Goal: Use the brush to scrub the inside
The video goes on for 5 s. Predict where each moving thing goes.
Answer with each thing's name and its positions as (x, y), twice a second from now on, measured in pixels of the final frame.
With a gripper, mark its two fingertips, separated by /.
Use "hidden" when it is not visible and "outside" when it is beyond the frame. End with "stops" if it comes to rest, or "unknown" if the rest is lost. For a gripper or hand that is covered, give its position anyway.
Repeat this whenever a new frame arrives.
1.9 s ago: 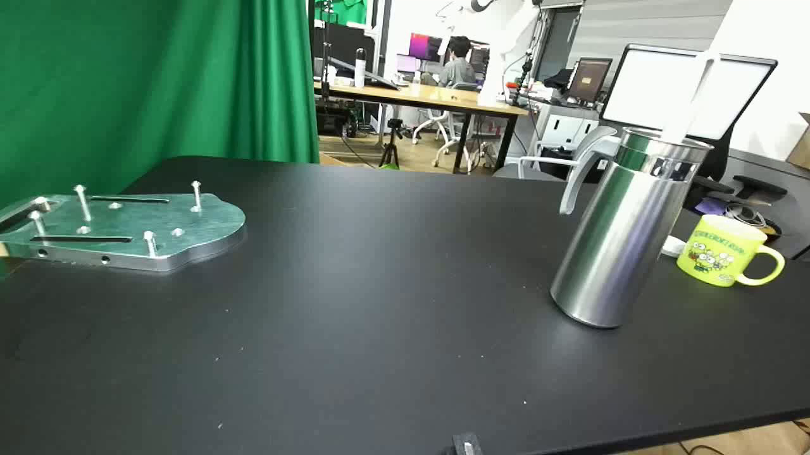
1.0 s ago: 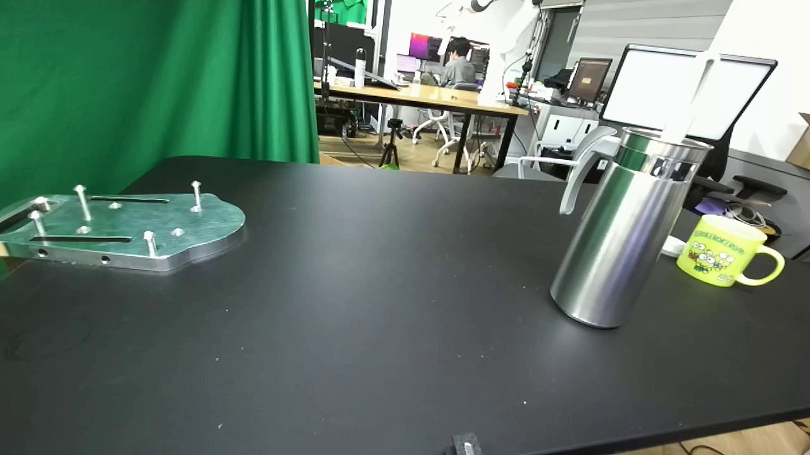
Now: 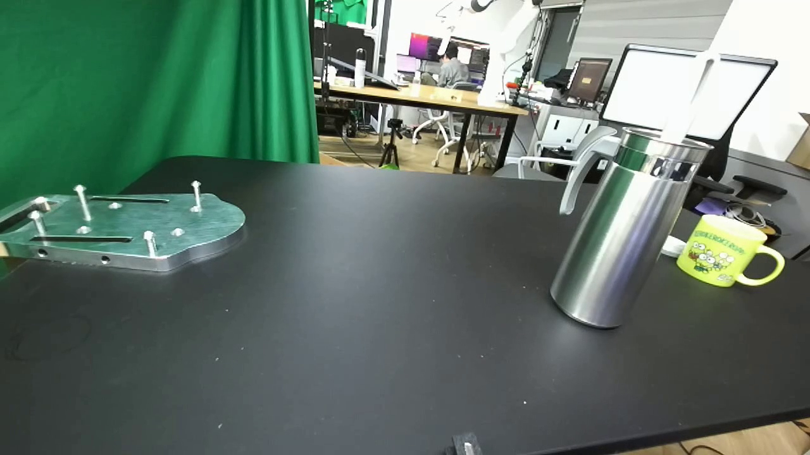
white cleaning brush: (659, 158) (659, 158) (659, 158) (659, 158) (659, 158) (659, 158) (659, 158) (659, 158) (661, 158) (664, 157) (670, 142)
black robot gripper: outside outside outside outside (728, 21)/(809, 7) (716, 38)/(805, 23) (688, 58)/(771, 54) (670, 72)/(740, 80) (676, 83)/(729, 93) (692, 90)/(720, 96) (712, 77)/(721, 80)

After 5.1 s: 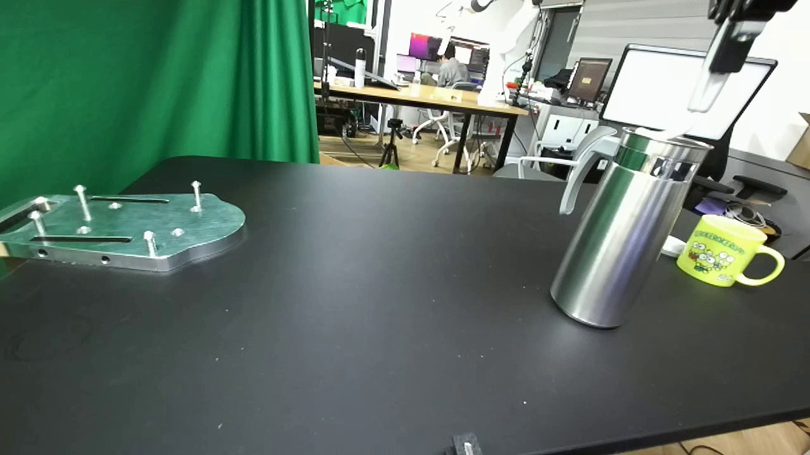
white cleaning brush: (672, 134) (680, 91) (682, 75) (677, 140) (682, 96) (685, 68) (677, 132) (676, 124) (688, 76) (690, 79) (679, 121)
stainless steel pitcher: (625, 224) (624, 223) (623, 221) (639, 233) stops
black robot gripper: (716, 68)/(725, 71) (740, 15)/(749, 18) outside (716, 68)/(727, 70) (737, 1)/(747, 4) outside (718, 76)/(726, 78) (724, 46)/(734, 49) outside outside (723, 58)/(733, 61)

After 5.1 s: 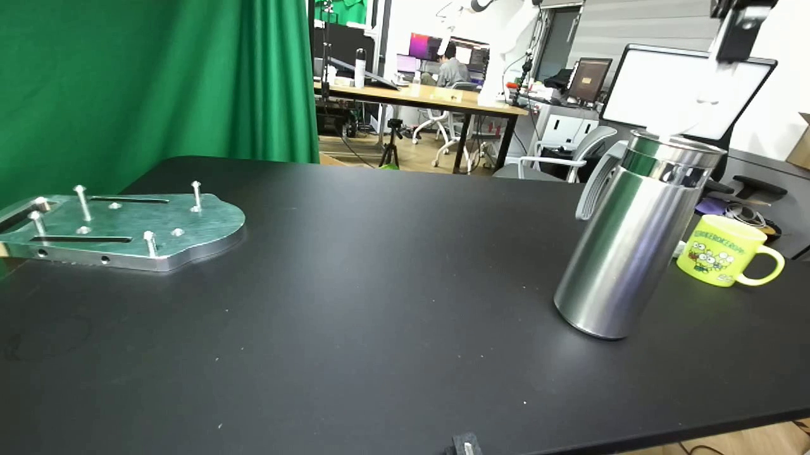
white cleaning brush: (676, 133) (691, 69) (682, 92) (685, 83) (687, 73) (684, 92) (678, 110) (675, 108) (680, 61) (666, 103) (653, 132)
black robot gripper: (723, 58)/(733, 61) outside outside outside outside (739, 6)/(749, 9) (731, 20)/(741, 23) (718, 42)/(728, 44) outside (723, 6)/(736, 7) (713, 34)/(739, 27)

